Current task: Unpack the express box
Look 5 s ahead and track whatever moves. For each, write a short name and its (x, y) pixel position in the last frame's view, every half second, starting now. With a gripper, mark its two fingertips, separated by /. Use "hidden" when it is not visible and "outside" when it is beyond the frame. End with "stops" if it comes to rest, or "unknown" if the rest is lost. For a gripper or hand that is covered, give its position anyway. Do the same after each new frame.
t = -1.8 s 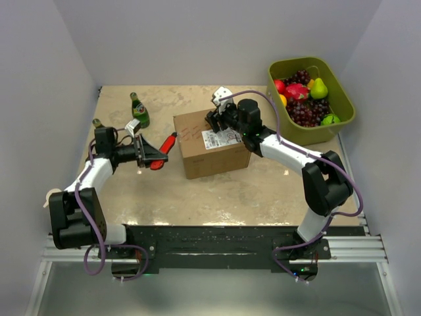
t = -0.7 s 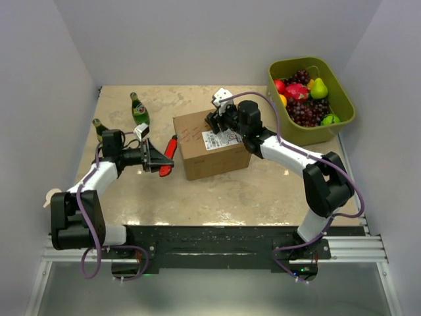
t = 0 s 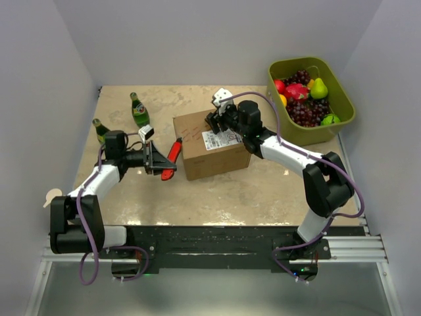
red utility knife: (172, 159) (167, 148) (168, 146) (171, 150) (173, 154) (178, 155) (187, 144) (190, 133) (188, 133) (186, 135) (184, 136)
robot's left gripper: (176, 168)/(176, 166) (170, 156)/(171, 156) (170, 153)/(172, 156) (174, 163)/(175, 167) (174, 163)/(175, 167) (175, 163)/(176, 167) (169, 154)/(174, 155) (173, 143)/(176, 144) (174, 142)/(175, 142) (176, 141)/(177, 141) (180, 143)/(180, 143)
robot's right gripper: (205, 121)/(216, 109) (205, 122)/(218, 108) (193, 142)/(195, 125) (186, 151)/(181, 134) (181, 152)/(180, 144) (184, 154)/(184, 152) (201, 136)/(201, 135) (200, 128)/(201, 127) (199, 128)/(199, 127) (192, 132)/(192, 132) (193, 132)/(194, 131)

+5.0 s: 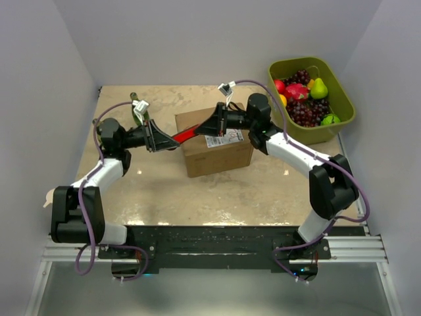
red utility knife: (184, 136) (189, 136) (189, 139) (187, 146) (183, 152) (182, 151) (180, 146) (180, 145) (182, 145) (177, 143) (156, 136)
robot's left gripper: (180, 143)/(180, 143) (181, 139)/(181, 140) (180, 144)/(181, 146) (179, 147)/(179, 150) (178, 154)/(179, 158) (177, 150)/(177, 153) (177, 143)/(178, 152) (183, 144)/(182, 148) (187, 147)/(186, 150) (181, 140)/(181, 143) (153, 134)/(154, 134)
robot's right gripper: (193, 132)/(194, 131) (199, 147)/(202, 138) (206, 140)/(206, 121) (200, 148)/(199, 130) (185, 159)/(182, 146) (185, 155)/(182, 145) (181, 153)/(180, 146) (182, 154)/(180, 147) (184, 155)/(182, 149) (184, 144)/(182, 132) (202, 104)/(210, 95)

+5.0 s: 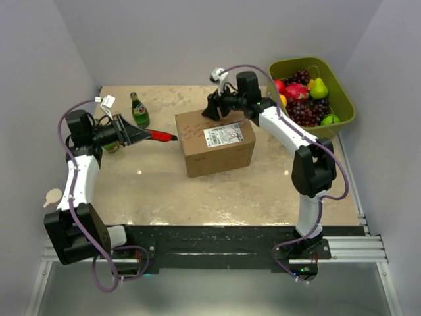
red utility knife: (154, 136) (150, 126) (146, 126) (150, 129) (153, 129) (151, 124) (153, 131) (150, 129) stops
robot's left gripper: (151, 133)/(152, 133) (146, 125)/(147, 124) (143, 126)/(144, 124) (146, 129)/(147, 127) (151, 130)/(152, 128) (148, 123)/(149, 121) (151, 131)/(152, 129) (148, 129)/(149, 127) (149, 129)/(150, 127) (145, 126)/(146, 124) (149, 127)/(150, 126)

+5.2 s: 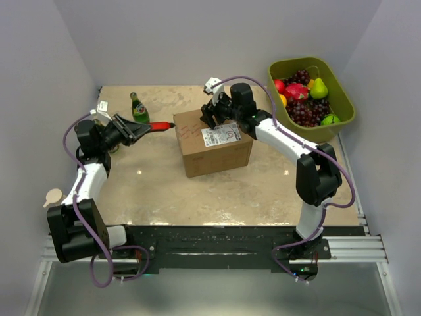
cardboard shipping box: (213, 140) (213, 140) (213, 140) (213, 140) (213, 140) (213, 140) (212, 139) (210, 137) (208, 134) (205, 132) (203, 130)
red utility knife: (152, 128) (152, 129) (152, 130) (153, 131) (153, 132) (154, 136) (155, 139) (157, 142) (161, 149) (169, 158) (174, 164)
robot's left gripper: (149, 128)/(150, 126) (149, 129)/(150, 127) (151, 131)/(152, 129) (152, 132)/(153, 130) (152, 133)/(153, 131) (154, 138)/(155, 137) (156, 144)/(157, 142) (158, 146)/(159, 145) (162, 153)/(163, 152) (169, 161)/(170, 160) (174, 169)/(174, 168)
robot's right gripper: (200, 120)/(209, 108) (200, 120)/(209, 108) (200, 120)/(209, 108) (200, 120)/(209, 108) (199, 120)/(209, 108) (199, 120)/(208, 108) (198, 120)/(208, 108) (196, 119)/(206, 107) (194, 117)/(204, 105) (190, 117)/(200, 104) (188, 115)/(198, 102)

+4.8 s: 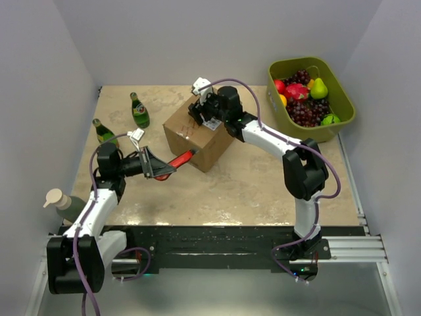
red utility knife: (175, 165) (170, 161) (165, 157) (159, 153) (160, 152) (159, 149) (159, 149) (160, 150) (163, 151) (167, 152) (172, 152)
robot's left gripper: (175, 169)/(175, 168) (162, 165)/(163, 164) (159, 158)/(160, 157) (160, 157)/(160, 156) (161, 157)/(162, 156) (160, 152)/(161, 150) (160, 153)/(161, 152) (160, 155)/(161, 153) (164, 156)/(164, 154) (169, 157)/(170, 155) (174, 158)/(175, 156)

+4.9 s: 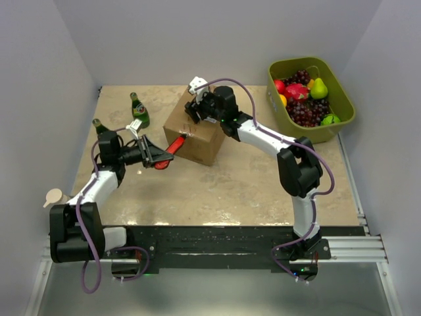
cardboard shipping box: (199, 125) (198, 124) (198, 124) (198, 124) (198, 124) (198, 124) (194, 130) (190, 135) (187, 139) stops
red utility knife: (170, 152) (175, 153) (182, 155) (189, 157) (180, 160) (149, 140) (138, 133) (128, 127) (117, 126) (111, 134) (118, 137)
robot's left gripper: (173, 157)/(173, 156) (178, 159)/(178, 158) (184, 160)/(184, 159) (192, 165)/(192, 164) (184, 169)/(185, 169) (150, 145)/(153, 146) (149, 138)/(151, 138) (134, 125)/(138, 125) (119, 135)/(123, 134) (109, 140)/(113, 139) (138, 146)/(141, 145)
robot's right gripper: (185, 113)/(194, 101) (184, 113)/(193, 102) (184, 113)/(193, 102) (183, 113)/(192, 102) (189, 103)/(200, 90) (237, 83)/(251, 75) (229, 121)/(236, 112) (232, 135)/(239, 122) (204, 91)/(214, 80) (164, 97)/(172, 83) (215, 110)/(221, 100)

